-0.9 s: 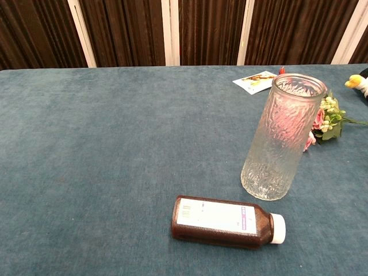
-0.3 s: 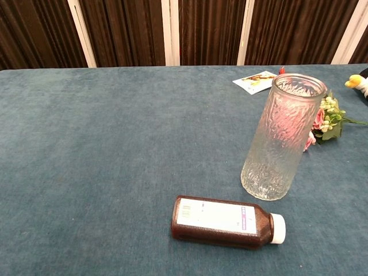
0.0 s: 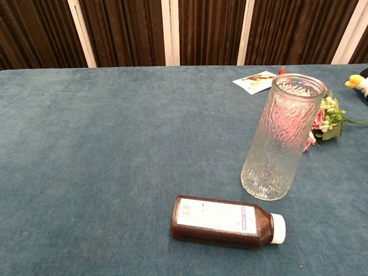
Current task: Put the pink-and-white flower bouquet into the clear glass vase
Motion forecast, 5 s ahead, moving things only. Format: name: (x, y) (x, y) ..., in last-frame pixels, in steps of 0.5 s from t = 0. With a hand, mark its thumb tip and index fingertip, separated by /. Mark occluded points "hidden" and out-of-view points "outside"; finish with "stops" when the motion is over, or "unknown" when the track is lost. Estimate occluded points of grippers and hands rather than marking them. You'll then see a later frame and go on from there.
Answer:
pink-and-white flower bouquet: (314, 119) (314, 119) (314, 119) (314, 119) (314, 119) (311, 117) (304, 101) (300, 52) (299, 13) (299, 9) (291, 9)
black-and-white robot hand: outside outside (367, 105)/(342, 74) (342, 122)/(316, 81) (323, 136)/(296, 94) (311, 138)/(290, 103) (300, 114)/(286, 88) (299, 73)/(283, 48) outside outside outside

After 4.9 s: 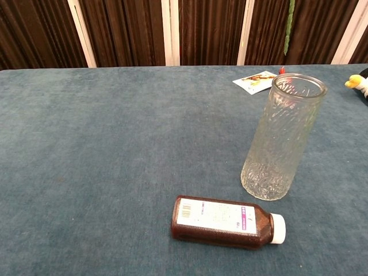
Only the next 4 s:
pink-and-white flower bouquet: (291, 9) (293, 9) (304, 12) (305, 28) (302, 45) (298, 49) stops
black-and-white robot hand: outside outside outside outside (285, 7)/(299, 1) (311, 31)/(312, 14) (342, 28)/(336, 11) outside outside

